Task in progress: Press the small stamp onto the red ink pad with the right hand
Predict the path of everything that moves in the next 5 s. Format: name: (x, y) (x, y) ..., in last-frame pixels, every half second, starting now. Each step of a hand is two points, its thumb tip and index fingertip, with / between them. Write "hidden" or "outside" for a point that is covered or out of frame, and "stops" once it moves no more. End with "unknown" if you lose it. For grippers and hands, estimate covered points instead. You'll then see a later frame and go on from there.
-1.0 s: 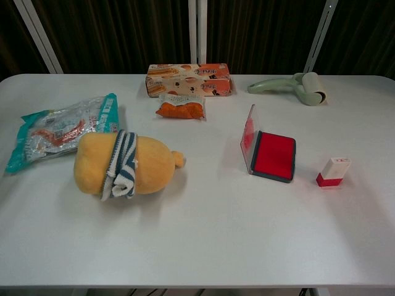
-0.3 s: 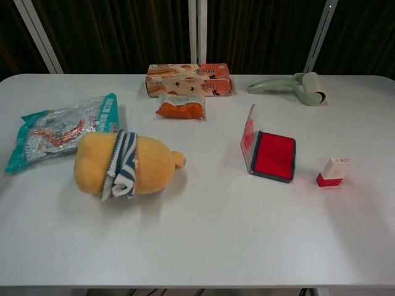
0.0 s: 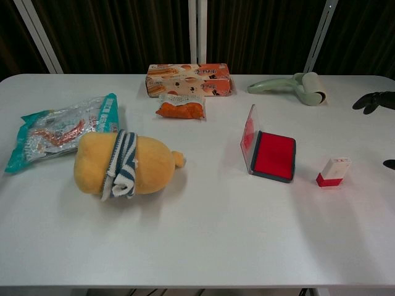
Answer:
small white and red stamp: (333, 172) (333, 172) (333, 172) (333, 172) (333, 172) (327, 149) (283, 141) (279, 148) (288, 146) (327, 165) (335, 171)
right robot hand: (384, 163)/(354, 108) (352, 178)/(327, 138) (338, 180)/(325, 158) (335, 179)/(326, 162) (332, 178)/(327, 165) (325, 154)/(322, 141) (281, 146)/(275, 133) (277, 153)/(271, 141) (286, 151)/(280, 138) (326, 170)/(320, 158) (334, 178)/(326, 164)

